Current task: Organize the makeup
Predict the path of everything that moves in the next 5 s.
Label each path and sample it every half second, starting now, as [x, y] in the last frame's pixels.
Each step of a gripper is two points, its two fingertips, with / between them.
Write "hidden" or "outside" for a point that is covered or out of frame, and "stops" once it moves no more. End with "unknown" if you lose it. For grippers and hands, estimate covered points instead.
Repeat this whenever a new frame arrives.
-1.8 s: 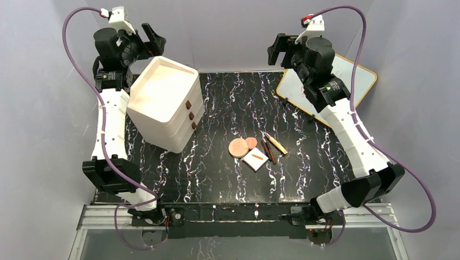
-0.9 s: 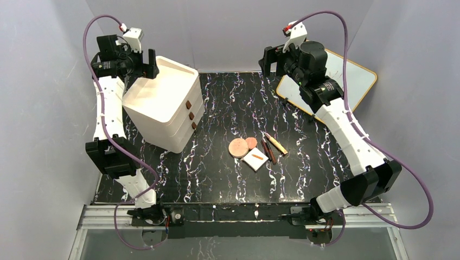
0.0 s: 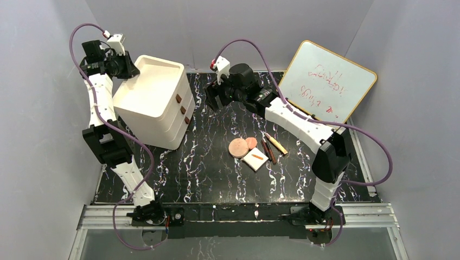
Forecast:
left gripper: [137, 70]/[135, 75] [141, 69]/[138, 74] [146, 68]/[143, 72] [148, 66]/[146, 70] [150, 64]/[147, 68] [152, 61]/[150, 65] [155, 60]/[152, 64] stops
right gripper: [212, 111]/[223, 106] [193, 110]/[203, 111] [180, 110]/[190, 116] [177, 109]/[187, 115] [180, 110]/[189, 116] [185, 109]/[190, 113] [185, 104]/[189, 109] [182, 104]/[190, 110] [181, 100]/[191, 108] [182, 106]/[190, 113] [185, 100]/[188, 103]

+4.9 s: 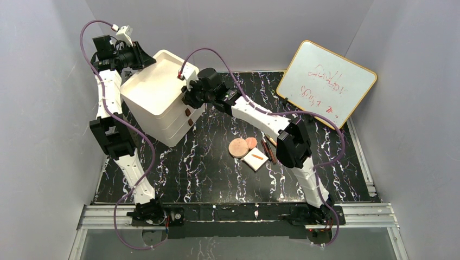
white drawer with brown tab: [162, 92] [176, 97] [188, 100] [195, 101] stops
large round peach compact: [239, 148] [239, 148] [239, 148] [239, 148] [238, 148] [237, 149] [229, 127] [216, 93] [204, 94] [204, 98] [204, 99]
right gripper: [183, 100]/[186, 103] [200, 103]/[203, 106] [221, 116]/[227, 116] [242, 135]/[253, 131] [244, 145]/[253, 142] [244, 148]/[248, 146] [234, 124]/[238, 126] [223, 91]/[226, 95] [211, 90]/[215, 93] [211, 89]/[221, 87] [230, 107]/[241, 103]

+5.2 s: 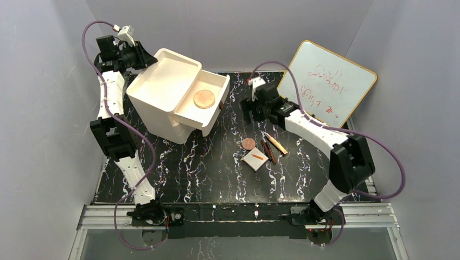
white drawer with brown tab: [196, 98] [196, 98] [196, 98] [196, 98] [196, 98] [196, 98] [196, 98] [196, 98] [196, 98] [196, 98] [176, 95]
large round peach compact: [204, 99] [204, 99] [204, 99] [204, 99] [204, 99] [204, 99] [204, 99] [204, 99] [204, 99] [204, 99] [186, 94]
small round pink puff: [249, 144] [249, 144] [248, 144] [246, 132] [231, 88] [208, 79] [196, 90] [188, 100] [185, 103] [185, 103] hidden
right gripper: [247, 123]/[257, 121] [249, 139]/[256, 137] [248, 144]/[254, 143] [248, 132]/[251, 133] [234, 87]/[236, 92] [210, 79]/[213, 83] [202, 88]/[209, 89] [209, 102]/[222, 98] [231, 122]/[243, 118] [222, 123]/[233, 119] [194, 97]/[205, 102]

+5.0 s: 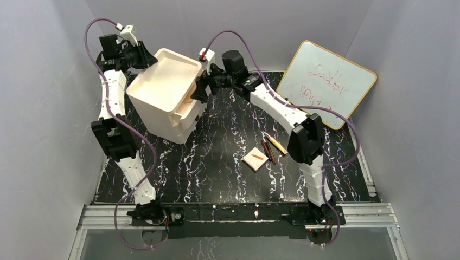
white drawer with brown tab: [176, 95] [174, 94] [174, 93] [167, 90] [166, 89] [166, 89] [166, 89] [166, 89] [166, 89] [169, 89] [170, 89]
white drawer with brown tab: [171, 101] [171, 101] [171, 101] [171, 101] [171, 101] [171, 101] [171, 101] [171, 101] [171, 101] [187, 106] [201, 111]
right gripper: [194, 97]/[205, 102] [190, 106]/[202, 112] [197, 113]/[208, 120] [189, 107]/[200, 114] [188, 107]/[199, 113] [190, 113]/[199, 118] [193, 115]/[198, 119] [193, 108]/[197, 113] [193, 107]/[196, 110] [211, 111]/[214, 114] [230, 122]/[235, 124]

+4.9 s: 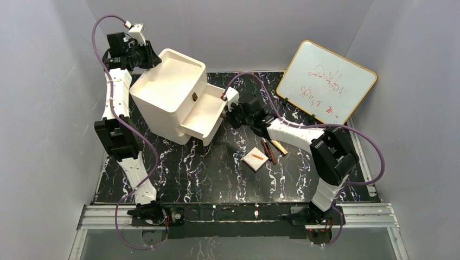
white square palette with orange mark: [255, 159] [255, 159] [255, 159] [255, 159] [246, 160] [234, 147] [227, 124] [220, 101] [212, 98] [210, 103] [211, 107]
right gripper: [225, 116]/[229, 120] [244, 139]/[254, 137] [251, 155]/[263, 149] [251, 164]/[264, 156] [240, 165]/[251, 158] [229, 152]/[239, 145] [223, 131]/[233, 124] [216, 110]/[226, 103] [210, 107]/[219, 100] [207, 112]/[217, 105] [212, 103]/[222, 96]

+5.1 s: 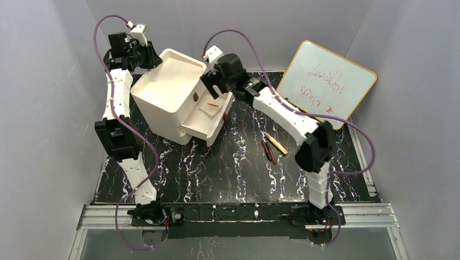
beige makeup tube: [276, 144] [276, 144] [276, 144] [276, 144] [277, 144] [277, 144] [276, 142] [275, 140] [275, 139] [275, 139] [277, 134]
right gripper: [214, 98]/[224, 91] [256, 128]/[267, 123] [268, 136]/[278, 133] [275, 142]/[282, 140] [273, 146]/[280, 144] [272, 146]/[280, 144] [272, 145]/[278, 143] [271, 142]/[277, 141] [271, 140]/[277, 139] [272, 134]/[277, 133] [274, 128]/[279, 127]

